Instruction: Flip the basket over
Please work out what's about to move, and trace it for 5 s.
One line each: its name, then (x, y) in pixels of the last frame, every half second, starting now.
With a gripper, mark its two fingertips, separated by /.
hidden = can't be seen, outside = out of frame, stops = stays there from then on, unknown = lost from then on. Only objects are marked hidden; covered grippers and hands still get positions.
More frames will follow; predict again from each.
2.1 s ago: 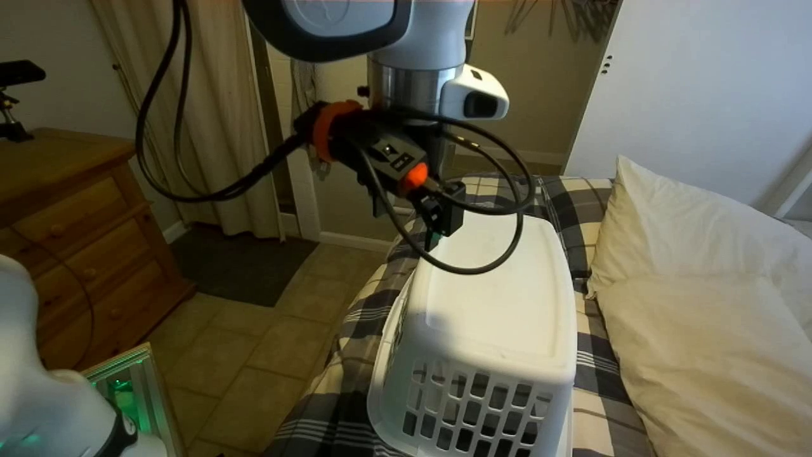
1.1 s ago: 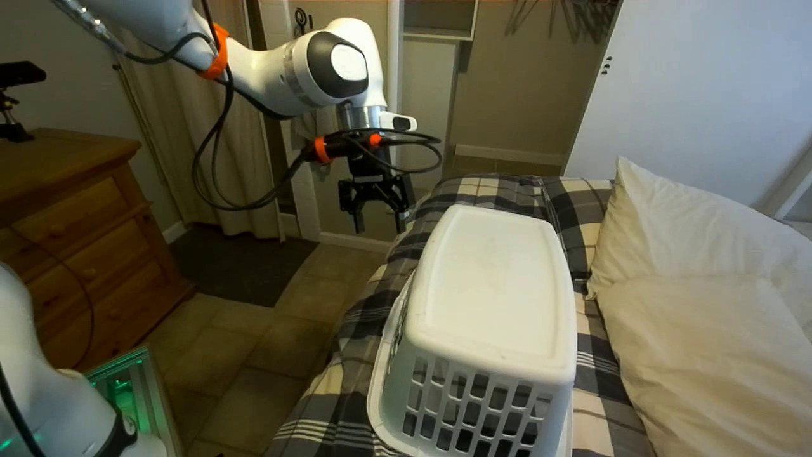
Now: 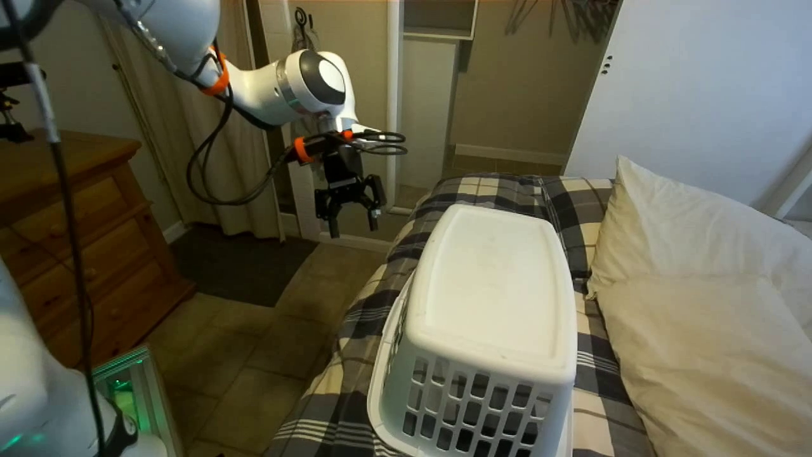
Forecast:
gripper: (376, 230)/(340, 237) (368, 234)/(338, 249) (369, 233)/(339, 248) (369, 233)/(339, 248) (380, 245)/(353, 259) (395, 260)/(372, 272) (399, 269)/(376, 280) (393, 287)/(370, 300) (398, 294)/(378, 308) (410, 297)/(389, 311) (407, 300)/(386, 313)

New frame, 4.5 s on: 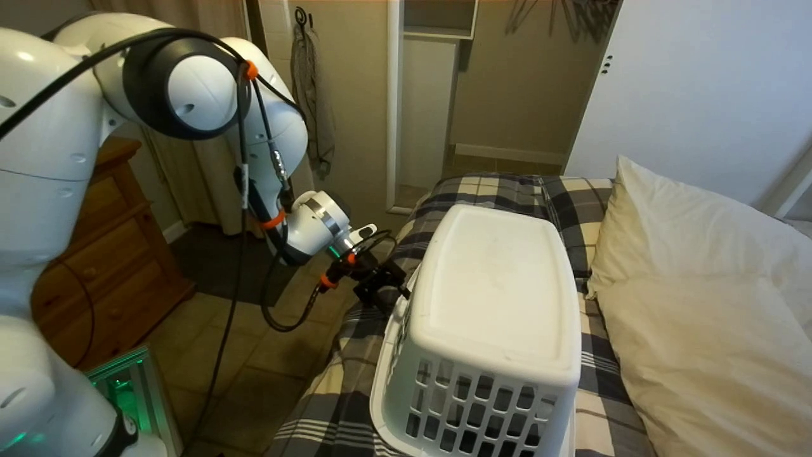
white plastic laundry basket: (482, 338) (481, 338) (481, 338) (481, 338) (481, 338) (486, 339) (491, 340) (496, 340) (501, 339) (508, 336) (512, 333)
gripper: (410, 297)/(389, 311) (407, 300)/(386, 313) (394, 314)/(374, 327) (399, 307)/(382, 322) (404, 299)/(390, 318) (407, 302)/(394, 321) (410, 303)/(399, 322) (414, 312)/(406, 323) (415, 308)/(409, 315) (417, 291)/(409, 297) (425, 279)/(418, 283)

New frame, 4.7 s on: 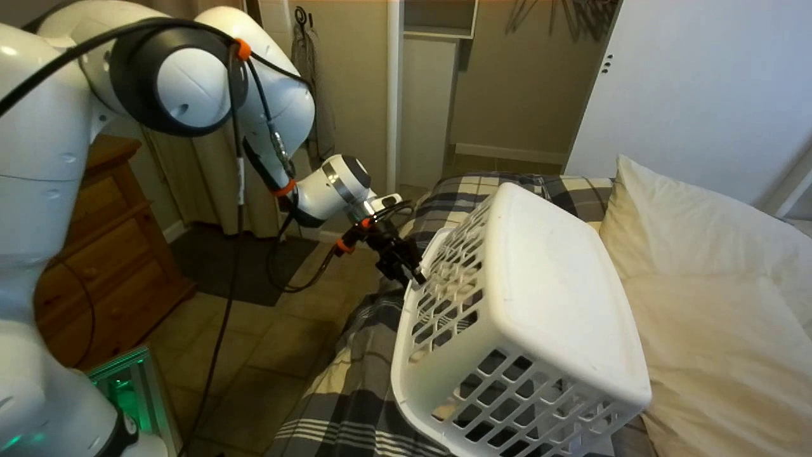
white plastic laundry basket: (513, 334) (511, 331) (510, 329) (506, 330) (507, 343) (525, 343) (575, 352) (683, 377) (729, 386) (755, 393) (750, 393)
gripper: (424, 282)/(413, 289) (424, 279)/(418, 282) (413, 271)/(406, 273) (411, 252)/(404, 253) (427, 236)/(420, 238) (435, 231)/(426, 234) (482, 195)/(457, 218) (465, 220)/(435, 246) (453, 251)/(423, 271) (453, 250)/(423, 270) (476, 251)/(444, 271)

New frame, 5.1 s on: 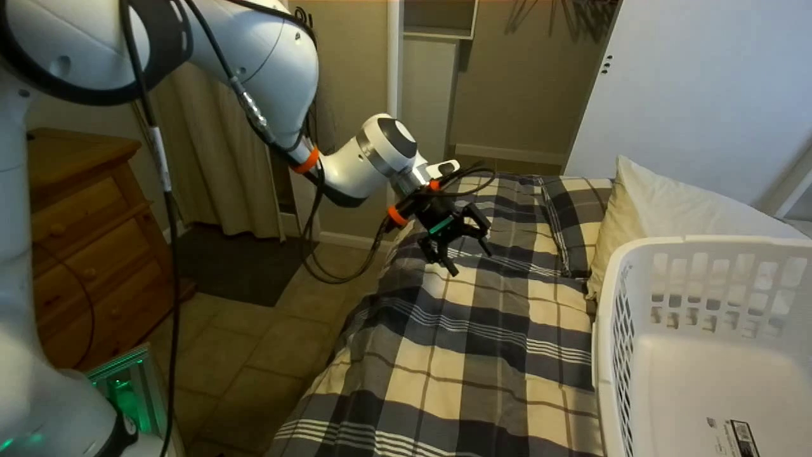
white plastic laundry basket: (749, 394) (749, 394) (749, 394) (749, 394) (745, 392) (719, 384) (653, 365) (571, 346) (524, 335) stops
gripper: (490, 253)/(458, 273) (560, 277)/(518, 291) (616, 316)/(564, 328) (630, 341)/(579, 351) (620, 352)/(594, 356) (591, 334)/(574, 336) (539, 298)/(524, 301) (461, 282)/(448, 284) (422, 271)/(409, 273) (430, 239)/(397, 243) (460, 156)/(418, 169)

